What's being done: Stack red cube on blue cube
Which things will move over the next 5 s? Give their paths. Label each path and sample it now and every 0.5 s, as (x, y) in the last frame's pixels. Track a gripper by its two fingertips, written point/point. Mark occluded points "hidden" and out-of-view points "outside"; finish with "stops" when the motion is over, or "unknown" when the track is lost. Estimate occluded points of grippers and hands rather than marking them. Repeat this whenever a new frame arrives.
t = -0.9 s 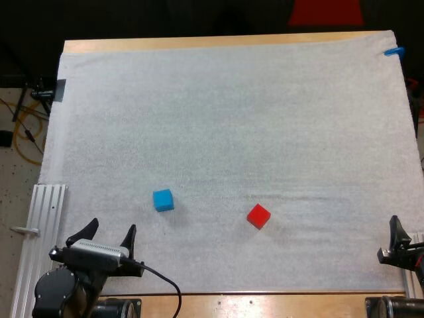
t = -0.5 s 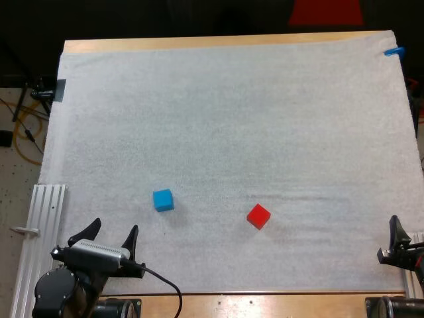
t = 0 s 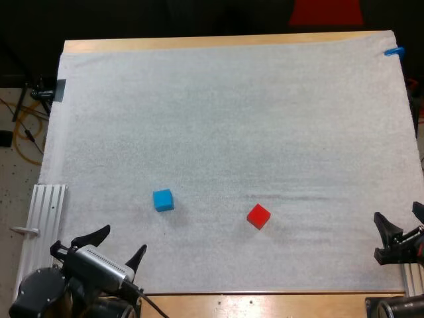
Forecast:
robot's left gripper: (109, 232)/(142, 248) (115, 239)/(146, 261) (115, 239)/(146, 261) (115, 239)/(146, 261) (115, 239)/(146, 261) (115, 239)/(146, 261) (112, 244)/(143, 263) (112, 247)/(143, 265) stops
robot's right gripper: (378, 220)/(413, 201) (342, 216)/(366, 185) (286, 201)/(301, 171) (259, 217)/(268, 188) (254, 222)/(262, 195) (258, 220)/(263, 205) (216, 183)/(222, 164) (172, 193)/(175, 175) (152, 204)/(154, 186) (158, 200)/(161, 183) (158, 206)/(162, 183)

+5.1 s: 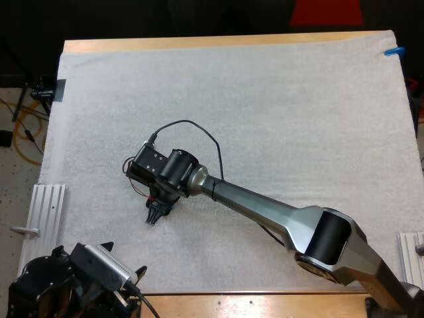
robot's left gripper: (111, 249)/(142, 266) (111, 249)/(142, 266) (116, 231)/(148, 248) (138, 164)/(171, 177) (95, 140)/(131, 143) (90, 143)/(126, 147) (67, 213)/(110, 222) (81, 241)/(119, 249) (84, 227)/(121, 231) (92, 226)/(127, 229) (92, 226)/(127, 229)
robot's right gripper: (157, 206)/(161, 183) (154, 206)/(159, 182) (173, 172)/(181, 146) (268, 76)/(288, 60) (380, 51)/(407, 41) (419, 120)/outside (416, 204)/outside (401, 233)/outside (388, 227)/(419, 217) (382, 227)/(412, 218) (382, 227)/(412, 218)

